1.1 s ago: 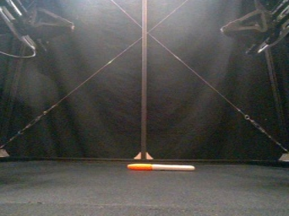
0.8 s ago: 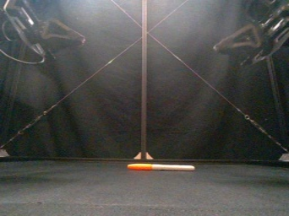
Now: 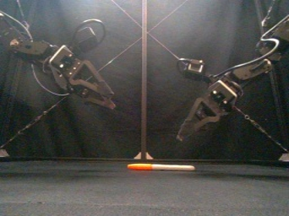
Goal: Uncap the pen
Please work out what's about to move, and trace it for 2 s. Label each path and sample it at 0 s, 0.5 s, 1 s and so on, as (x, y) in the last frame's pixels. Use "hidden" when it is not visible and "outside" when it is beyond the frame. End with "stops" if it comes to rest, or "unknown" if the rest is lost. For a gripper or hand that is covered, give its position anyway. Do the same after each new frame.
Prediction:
white marker with orange cap: (161, 167) (162, 167) (160, 155) (154, 131) (154, 131)
robot's left gripper: (97, 90) (102, 99) (105, 102) (115, 114) (124, 119)
robot's right gripper: (186, 122) (181, 151) (178, 139) (174, 117) (174, 117)

